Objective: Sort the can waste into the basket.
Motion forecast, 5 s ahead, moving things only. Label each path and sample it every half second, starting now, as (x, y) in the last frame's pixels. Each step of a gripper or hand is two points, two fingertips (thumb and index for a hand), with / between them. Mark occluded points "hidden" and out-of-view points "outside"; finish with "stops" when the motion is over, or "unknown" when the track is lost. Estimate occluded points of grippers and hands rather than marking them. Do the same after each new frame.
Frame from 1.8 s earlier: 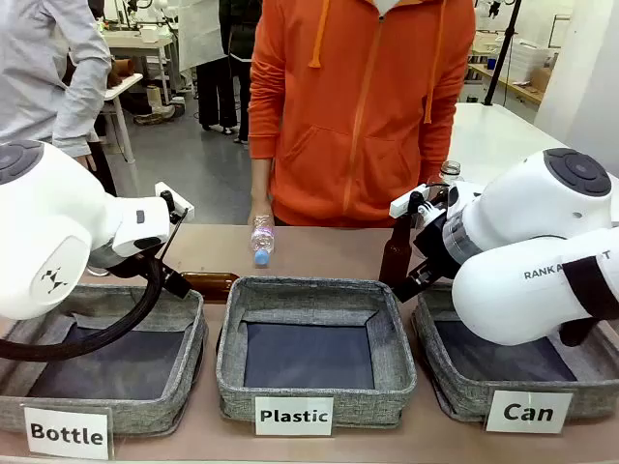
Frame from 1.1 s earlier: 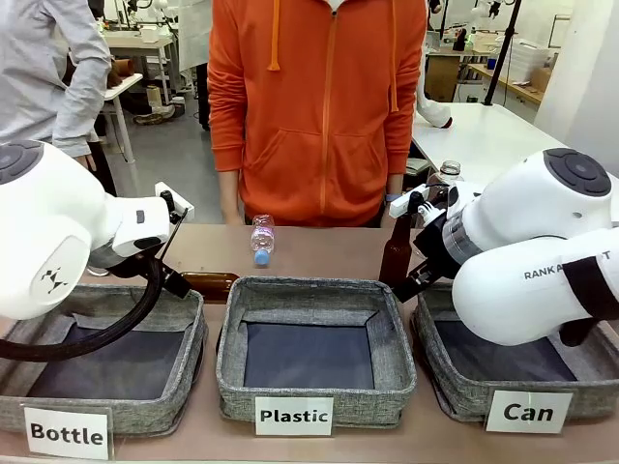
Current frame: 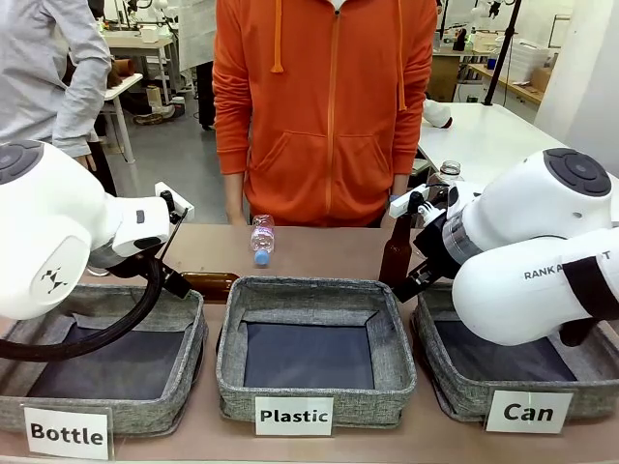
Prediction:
brown glass bottle: (397, 255) (397, 255) (397, 255) (397, 255) (397, 255) (397, 255) (389, 243) (368, 210) (336, 179) (262, 200) (170, 279)
hand on the left: (246, 235)/(241, 245) (245, 234)/(240, 245) (247, 235)/(241, 245) (248, 235)/(242, 246) (247, 235)/(241, 246) (246, 234)/(240, 244) (247, 229)/(241, 240) (256, 215)/(247, 227) (295, 178)/(291, 209) (272, 192)/(252, 223) (192, 269)/(150, 286)
hand on the right: (385, 230)/(389, 241) (385, 230)/(389, 241) (383, 229)/(387, 240) (380, 227)/(384, 237) (368, 208)/(370, 221) (370, 211)/(399, 233) (374, 218)/(412, 243) (368, 209)/(380, 231) (330, 173)/(341, 206) (346, 193)/(354, 213) (377, 222)/(385, 227)
robot's left gripper: (184, 294)/(150, 272) (188, 289)/(153, 269) (118, 230)/(105, 235) outside outside outside outside (94, 186)/(55, 193) (104, 206)/(66, 204) (118, 225)/(82, 224) (55, 191)/(31, 197)
robot's right gripper: (427, 271)/(395, 294) (423, 276)/(390, 295) (528, 245)/(503, 231) outside outside outside stops

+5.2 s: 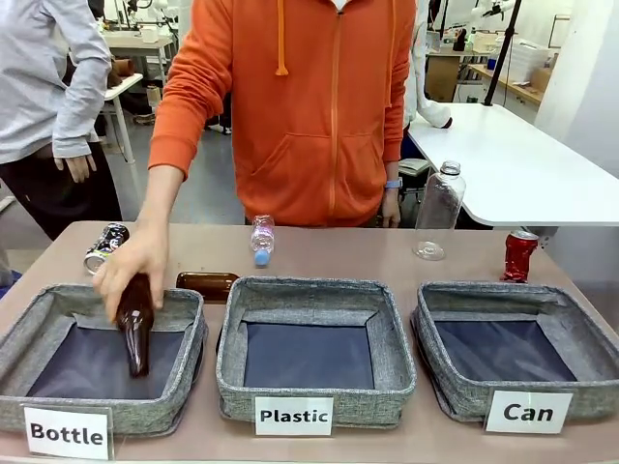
brown glass bottle: (136, 320) (137, 355) stops
small plastic bottle with blue cap: (262, 239) (262, 239) (262, 239) (262, 239) (262, 239) (262, 239) (262, 239) (262, 239) (262, 239) (262, 239) (281, 203)
black printed can: (106, 249) (106, 249) (106, 249) (106, 249) (106, 249) (106, 249) (106, 249) (106, 249) (103, 248) (81, 219) (32, 241)
hand on the left: (158, 306)/(110, 320) (158, 325)/(119, 345) (187, 260)/(166, 272) (242, 215)/(236, 220) (243, 226)/(237, 235) (240, 230)/(234, 241) (232, 232)/(226, 243) (241, 229)/(233, 239) (276, 193)/(272, 210) (277, 237)/(270, 246) (282, 198)/(293, 220)
hand on the right: (385, 226)/(394, 230) (383, 224)/(392, 228) (398, 227)/(406, 234) (406, 228)/(413, 236) (380, 230)/(387, 239) (367, 230)/(373, 240) (364, 232)/(370, 242) (366, 226)/(373, 236) (366, 225)/(373, 235) (374, 228)/(381, 237) (381, 229)/(387, 239)
robot's left gripper: outside outside outside (9, 193)/outside (110, 228)/(80, 231) (125, 246)/(91, 247) (127, 252)/(93, 251) (115, 253)/(112, 253) (115, 253)/(109, 252) (104, 227)/(90, 225) (42, 253)/(37, 248)

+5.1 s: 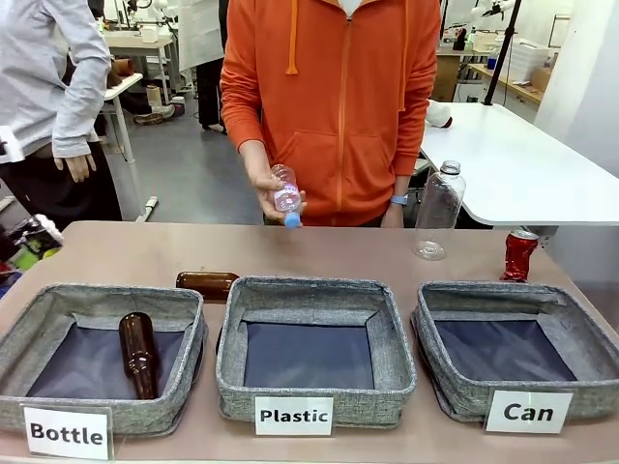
small plastic bottle with blue cap: (286, 194) (304, 231) (311, 314) (315, 347) (321, 351) stops
black printed can: (21, 248) (44, 255) (125, 268) (146, 266) (139, 268) (166, 263) (330, 262) (481, 285) (527, 291) (518, 295) (519, 339)
hand on the left: (283, 186)/(299, 212) (309, 221)/(297, 261) (330, 310)/(300, 347) (334, 314)/(302, 343) (318, 251)/(298, 269) (261, 222)/(253, 234) outside (236, 231)/(230, 242) (234, 232)/(228, 243) (237, 232)/(231, 243) (254, 232)/(248, 243)
hand on the right: (382, 229)/(389, 239) (388, 227)/(395, 236) (392, 224)/(399, 229) (390, 224)/(398, 229) (384, 227)/(391, 235) (370, 228)/(377, 238) (366, 227)/(373, 237) (365, 227)/(371, 237) outside outside outside
robot's left gripper: (31, 264)/(28, 259) (40, 269)/(35, 260) (177, 292)/(176, 277) (159, 281)/(158, 267) (147, 291)/(146, 276) (179, 283)/(178, 268) (356, 280)/(356, 262) (512, 312)/(509, 293) (545, 317)/(539, 299) (538, 322)/(525, 289) (538, 325)/(523, 288)

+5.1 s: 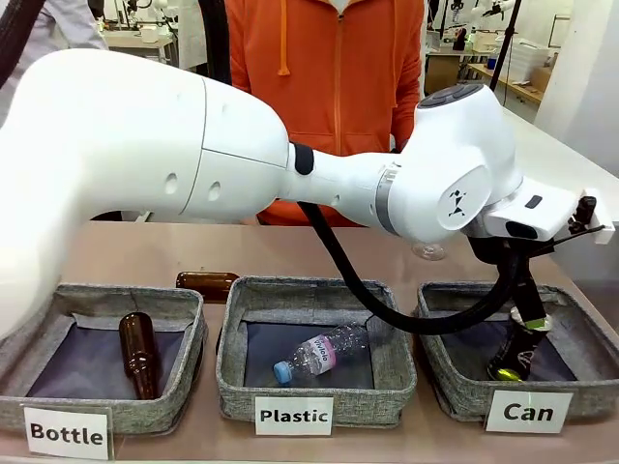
small plastic bottle with blue cap: (322, 352) (322, 352) (322, 352) (322, 352) (321, 339) (317, 330) stops
large clear plastic bottle: (439, 212) (426, 211) (388, 204) (349, 239) (316, 331) (314, 366) (322, 364) stops
hand on the left: (257, 232)/(251, 243) (257, 231)/(251, 242) (261, 232)/(255, 242) (259, 231)/(253, 242) (258, 229)/(252, 240) (257, 231)/(251, 241) (250, 232)/(244, 243) (241, 233)/(235, 243) (243, 229)/(238, 240) (261, 218)/(259, 231) (279, 207)/(280, 221)
hand on the right: outside outside (402, 193)/(396, 233) (373, 232)/(362, 276) (362, 254)/(356, 304) (365, 236)/(353, 267) (365, 225)/(357, 241) (366, 227)/(367, 239) (368, 229)/(374, 238) (371, 229)/(377, 239) (374, 230)/(380, 240)
robot's left gripper: (538, 325)/(522, 285) (487, 280)/(470, 241) (297, 203)/(280, 176) (37, 201)/(37, 219) outside outside stops
robot's right gripper: outside outside (614, 238)/(608, 194) (561, 233)/(566, 185) (575, 226)/(585, 174) (569, 226)/(578, 174) (568, 226)/(577, 174) (581, 226)/(574, 189) outside/(592, 226) outside/(579, 241) (562, 252)/(539, 266)

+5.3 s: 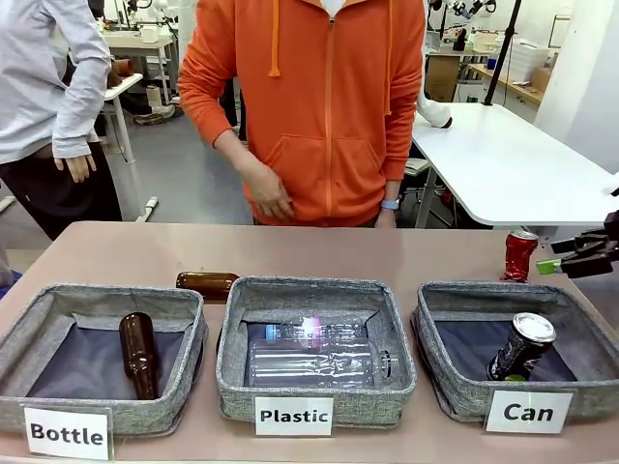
brown glass bottle: (139, 355) (139, 355) (139, 355) (139, 355) (139, 355) (139, 355) (145, 354) (154, 353) (160, 353) stops
brown glass bottle: (217, 287) (217, 287) (217, 287) (231, 251) (238, 222) (154, 255) (106, 301) (95, 346) (92, 364) stops
crushed red can: (518, 257) (518, 257) (518, 257) (518, 257) (518, 257) (519, 257) (519, 257) (517, 256) (516, 254) (537, 235) (556, 231)
hand on the left: (290, 201)/(292, 216) (263, 237)/(258, 258) (236, 274)/(224, 301) (225, 251)/(245, 263) (218, 219)/(240, 241) (157, 242)/(148, 274) (123, 276)/(100, 307) (115, 307)/(94, 332) (169, 258)/(155, 267) (221, 233)/(213, 241) (235, 233)/(229, 244)
hand on the right: (375, 231)/(382, 241) (380, 232)/(387, 241) (385, 232)/(392, 242) (382, 232)/(388, 242) (378, 233)/(385, 242) (377, 232)/(383, 241) (376, 230)/(382, 240) (375, 230)/(381, 239) (372, 231)/(379, 240) (367, 231)/(374, 241) (363, 230)/(370, 240)
robot's right gripper: (552, 251)/(538, 268) (560, 249)/(544, 267) (549, 253)/(533, 268) (534, 254)/(520, 268) (524, 248)/(510, 260) (508, 249)/(505, 251) (505, 251)/(503, 252) (505, 250)/(501, 254) (507, 249)/(503, 252) (522, 222)/(517, 227) (549, 227)/(546, 237)

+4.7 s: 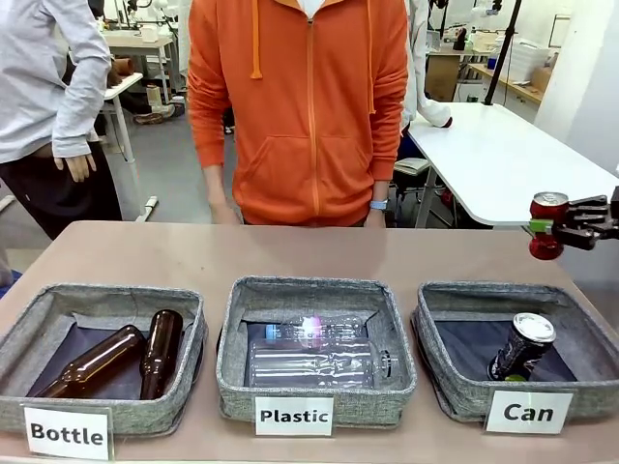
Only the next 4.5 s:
crushed red can: (547, 226) (554, 230) (546, 250) (543, 272) (544, 285) (501, 307) (474, 335) (476, 345) stops
hand on the left: (238, 231)/(231, 241) (234, 234)/(228, 245) (233, 235)/(227, 246) (237, 235)/(231, 246) (245, 235)/(239, 246) (264, 234)/(258, 244) (281, 231)/(275, 241) (288, 229)/(282, 240) (289, 230)/(283, 240) (277, 231)/(271, 242)
hand on the right: (365, 231)/(371, 241) (362, 230)/(369, 239) (364, 230)/(370, 240) (367, 230)/(374, 240) (375, 231)/(382, 241) (388, 233)/(395, 243) (399, 235)/(406, 245) (406, 237)/(413, 246) (409, 238)/(416, 248) (396, 240)/(402, 249)
robot's right gripper: (535, 219)/(530, 226) (543, 224)/(541, 235) (523, 246)/(523, 259) (526, 271)/(529, 284) (528, 269)/(541, 306) (528, 271)/(539, 305) (529, 257)/(536, 297) (519, 243)/(516, 241) (528, 212)/(538, 180) (520, 218)/(527, 188)

